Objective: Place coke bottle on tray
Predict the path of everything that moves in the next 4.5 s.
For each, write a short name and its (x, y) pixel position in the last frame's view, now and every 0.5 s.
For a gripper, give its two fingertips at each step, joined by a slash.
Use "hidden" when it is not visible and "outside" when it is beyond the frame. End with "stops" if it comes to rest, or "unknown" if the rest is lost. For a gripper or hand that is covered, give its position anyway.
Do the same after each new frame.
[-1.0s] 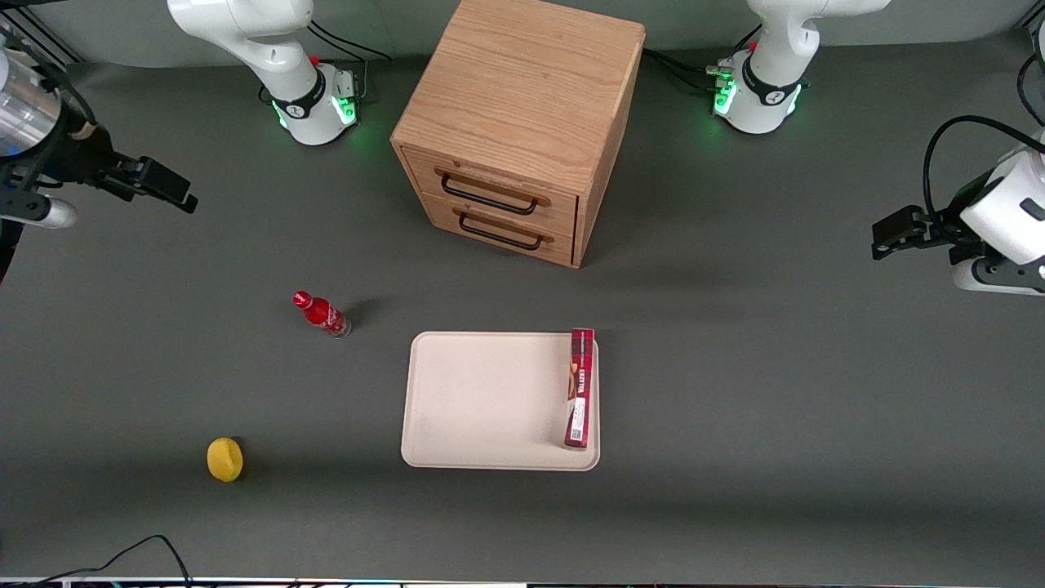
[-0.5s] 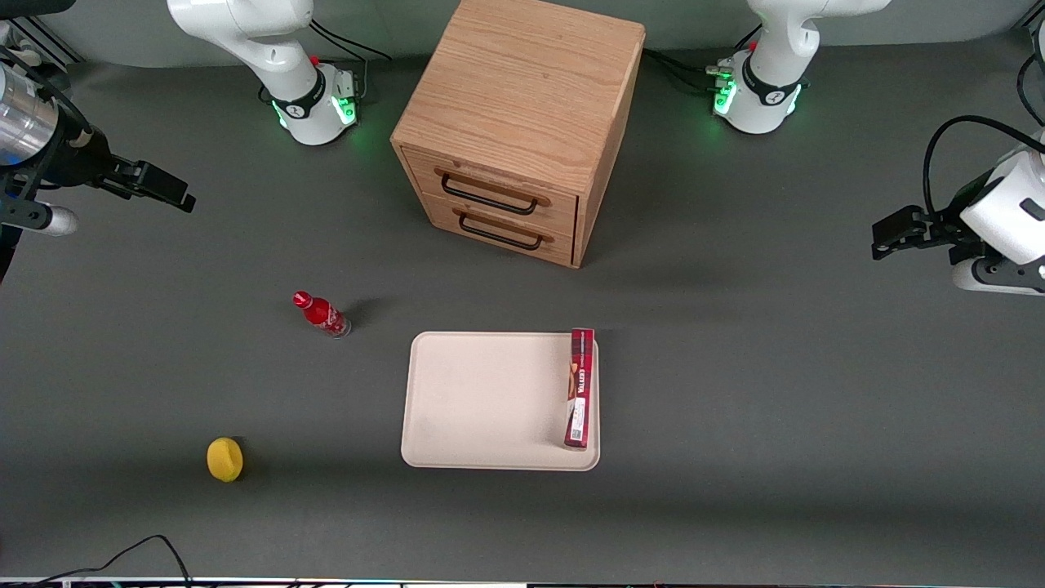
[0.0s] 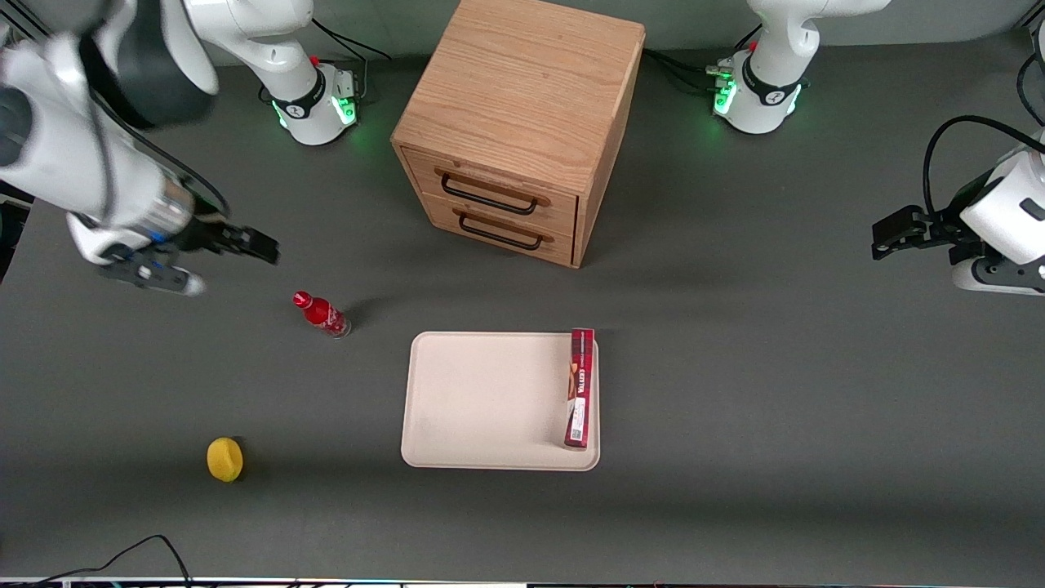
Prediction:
red coke bottle: (323, 315) (323, 315) (323, 314) (302, 298) (237, 259) (355, 340) (420, 405) (422, 415) stops
gripper: (226, 250)/(276, 260) (282, 298)/(324, 307) (301, 302)/(324, 307) (283, 288)/(299, 291) (196, 235)/(218, 239) (330, 327)/(347, 337) (406, 398)/(418, 409) (398, 393)/(427, 421) (229, 261)/(292, 282) (142, 226)/(200, 239)

